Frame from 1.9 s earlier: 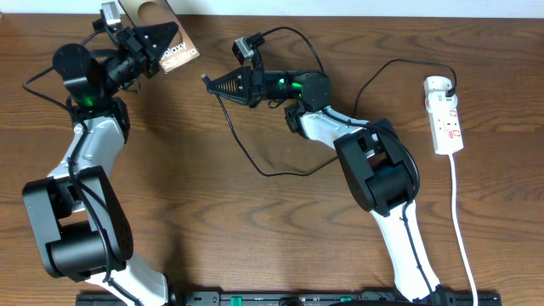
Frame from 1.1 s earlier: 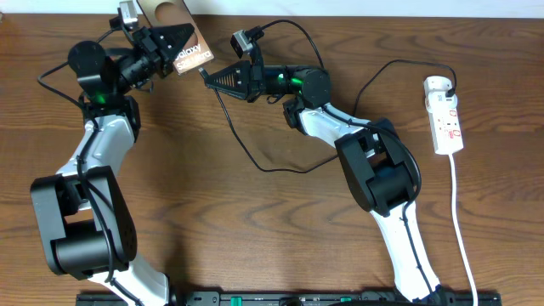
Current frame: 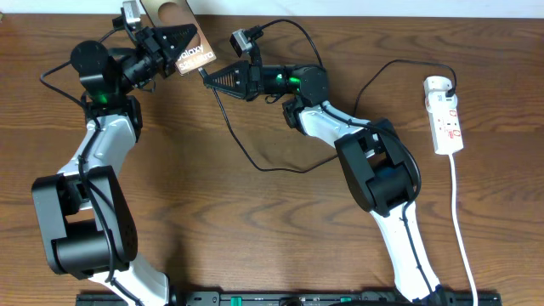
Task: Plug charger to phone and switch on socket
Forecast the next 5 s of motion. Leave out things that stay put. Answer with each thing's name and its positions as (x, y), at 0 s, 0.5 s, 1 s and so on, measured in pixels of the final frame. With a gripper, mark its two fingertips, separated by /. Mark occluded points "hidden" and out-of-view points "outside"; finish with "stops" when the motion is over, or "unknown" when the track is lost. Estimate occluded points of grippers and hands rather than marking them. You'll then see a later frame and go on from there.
Galaxy smartphone: (178, 32) (178, 32) (181, 34) (172, 35) (168, 75) (176, 113) (178, 127) (183, 135) (194, 132) stops
black charging cable: (322, 163) (321, 162) (321, 162) (318, 159) (320, 167) (327, 181) (329, 186) (335, 191) (348, 195) stops
robot's left gripper: (194, 28)/(194, 28) (194, 28)/(194, 28) (195, 29)/(195, 28) (190, 31)/(190, 31) (176, 70)/(177, 69) (188, 118)/(189, 118) (185, 132)/(186, 132) (189, 139)/(190, 138) (184, 145)/(201, 127) (166, 134)/(189, 116) (157, 131)/(183, 115)
robot's right gripper: (207, 81)/(207, 81) (206, 80)/(206, 80) (205, 77)/(204, 79) (206, 62)/(200, 75) (229, 54)/(232, 69) (258, 43)/(261, 59) (254, 45)/(257, 61) (254, 46)/(257, 61) (254, 46)/(257, 61) (253, 51)/(258, 69) (296, 77)/(334, 86)

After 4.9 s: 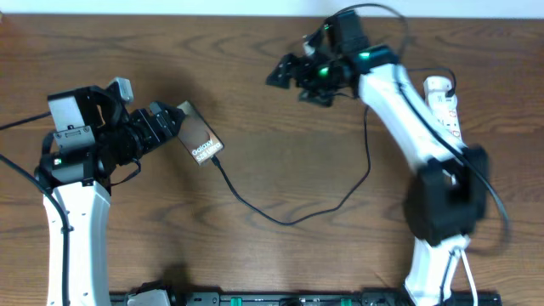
robot's left gripper: (156, 130)/(182, 114) (158, 141)/(185, 125) (155, 142)/(184, 128) (168, 131)/(198, 121) stops
robot's right gripper: (273, 80)/(304, 93) (384, 93)/(436, 101) (412, 87)/(464, 101) (448, 86)/(490, 100) (429, 94)/(461, 106) (433, 97)/(467, 107) (425, 100)/(456, 112) (421, 101)/(450, 113) stops

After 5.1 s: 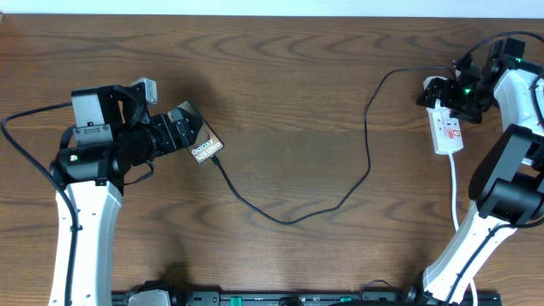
robot's right gripper: (418, 102)/(450, 113) (422, 99)/(451, 113) (430, 96)/(460, 111) (423, 96)/(454, 110) (421, 98)/(453, 111) (421, 99)/(453, 110) (419, 97)/(449, 109) (418, 99)/(451, 110) (419, 102)/(453, 114) (417, 100)/(449, 113) (423, 102)/(457, 118)

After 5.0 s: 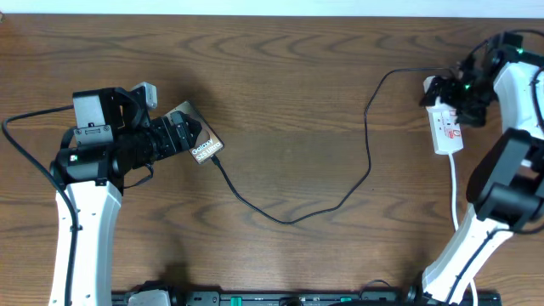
robot's left gripper: (169, 137)/(199, 126) (169, 137)/(199, 126) (169, 137)/(199, 126) (166, 150)/(198, 140) (149, 145)/(190, 149) (154, 169)/(193, 172) stops
robot's right gripper: (423, 102)/(457, 118) (475, 68)/(526, 88) (477, 69)/(529, 89) (477, 69)/(529, 89) (477, 69)/(529, 89) (477, 69)/(530, 89) (477, 69)/(530, 89) (477, 69)/(530, 89) (482, 55)/(535, 74) (412, 102)/(471, 92) (390, 165)/(439, 159)

